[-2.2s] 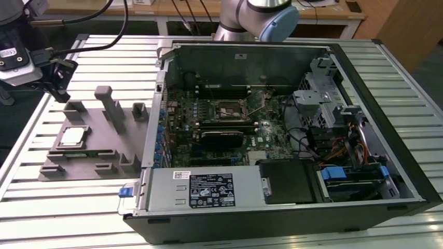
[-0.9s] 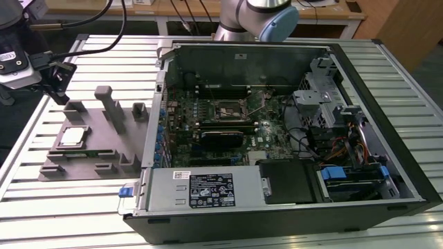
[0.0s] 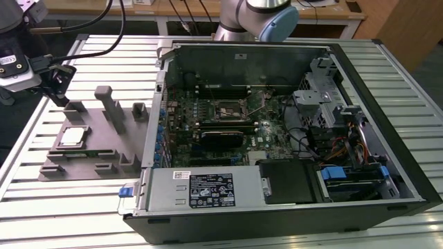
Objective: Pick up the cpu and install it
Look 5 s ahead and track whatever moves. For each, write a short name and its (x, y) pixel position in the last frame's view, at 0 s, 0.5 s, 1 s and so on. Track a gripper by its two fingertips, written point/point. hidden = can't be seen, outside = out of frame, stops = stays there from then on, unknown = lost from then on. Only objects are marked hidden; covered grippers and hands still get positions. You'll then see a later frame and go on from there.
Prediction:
gripper: (65, 104)/(65, 104) (65, 104)/(64, 104) (64, 105)/(64, 105) (64, 106)/(63, 106) (64, 107)/(63, 107) (64, 108)/(64, 108) (65, 109)/(65, 109) (65, 111)/(65, 111) (65, 112)/(65, 112) stops

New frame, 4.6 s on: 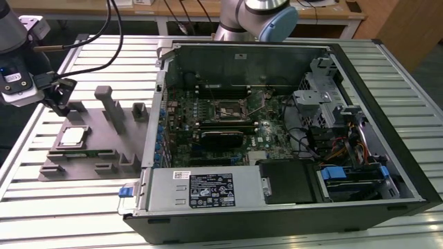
gripper: (66, 113)/(66, 113) (67, 115)/(67, 115) (68, 116)/(67, 116) (68, 117)/(68, 117) (69, 119)/(69, 119) (70, 120)/(69, 120) (70, 122)/(70, 122) (70, 124)/(70, 124) (71, 125)/(70, 125) (71, 127)/(70, 127) (71, 129)/(71, 129)

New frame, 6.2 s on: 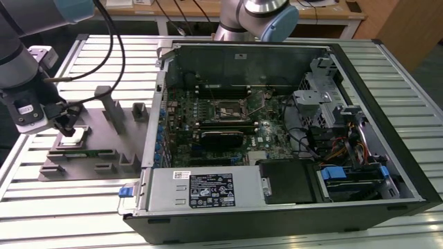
gripper: (72, 133)/(72, 133) (72, 135)/(72, 135) (72, 136)/(72, 136) (72, 136)/(72, 136) (72, 136)/(72, 136) (77, 136)/(67, 136) (80, 136)/(63, 136) (83, 136)/(59, 135) stops

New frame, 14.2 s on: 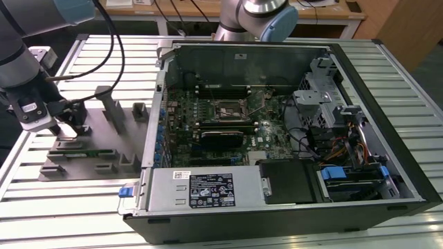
silver square CPU: (69, 131) (68, 129) (67, 128) (66, 127) (65, 125) (63, 123) (62, 122) (60, 120) (58, 118) (56, 115) (54, 113)
gripper: (81, 132)/(62, 132) (81, 131)/(61, 132) (80, 130)/(60, 130) (79, 129)/(59, 129) (77, 127)/(57, 127) (76, 125)/(55, 125) (75, 123)/(54, 123) (73, 121)/(52, 121) (71, 119)/(50, 119) (70, 117)/(48, 117) (68, 114)/(46, 114)

